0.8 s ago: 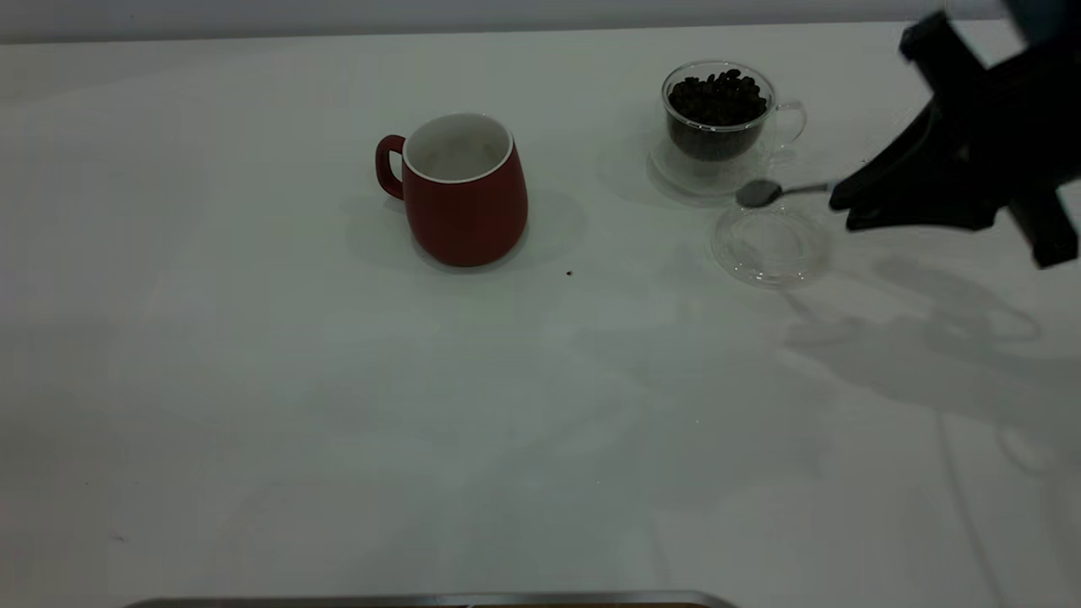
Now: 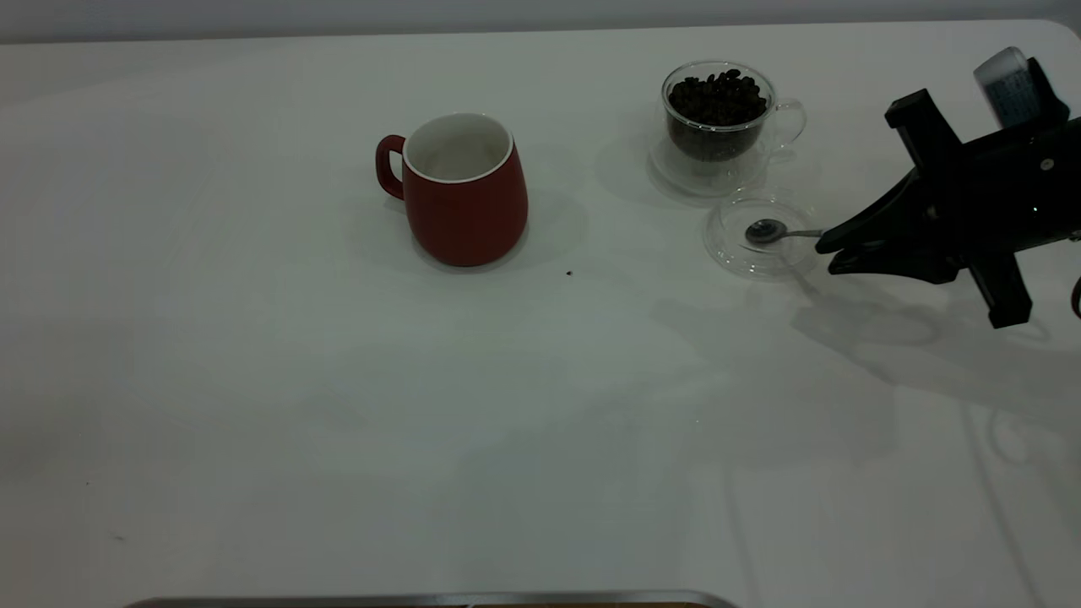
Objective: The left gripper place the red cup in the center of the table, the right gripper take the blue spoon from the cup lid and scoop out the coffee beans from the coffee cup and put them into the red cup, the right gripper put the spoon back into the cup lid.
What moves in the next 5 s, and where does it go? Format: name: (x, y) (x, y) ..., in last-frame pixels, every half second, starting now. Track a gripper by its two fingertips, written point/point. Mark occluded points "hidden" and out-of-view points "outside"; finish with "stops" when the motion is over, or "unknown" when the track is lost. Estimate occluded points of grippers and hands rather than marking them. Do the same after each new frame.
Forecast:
blue-handled spoon: (807, 235) (791, 231) (777, 227) (769, 228) (792, 239) (792, 243) (780, 242) (771, 241) (774, 240) (784, 240) (784, 240)
clear glass cup lid: (764, 235) (759, 234) (755, 233) (753, 233) (769, 225) (786, 225) stops
robot's right gripper: (904, 237)/(910, 248) (880, 243)/(885, 253) (862, 234)/(867, 245) (853, 243)/(858, 254) (843, 270)/(848, 281) (831, 266)/(835, 278) (817, 254)/(827, 283) (816, 251)/(826, 282) (819, 256)/(832, 290) (818, 255)/(831, 290) (810, 248)/(831, 301)

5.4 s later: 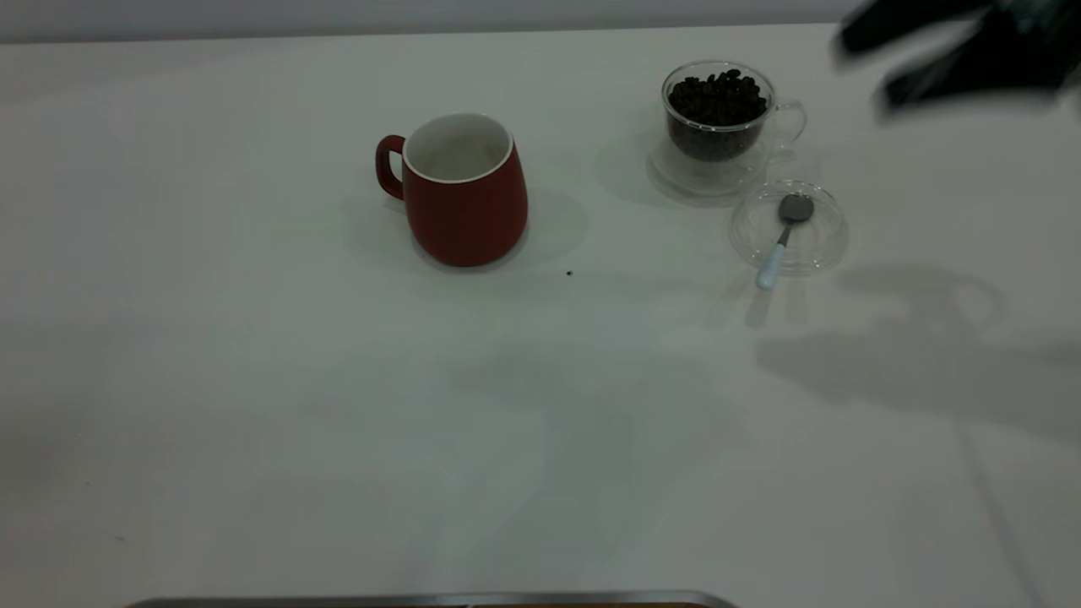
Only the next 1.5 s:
robot's right gripper: (930, 5)/(968, 60) outside outside outside

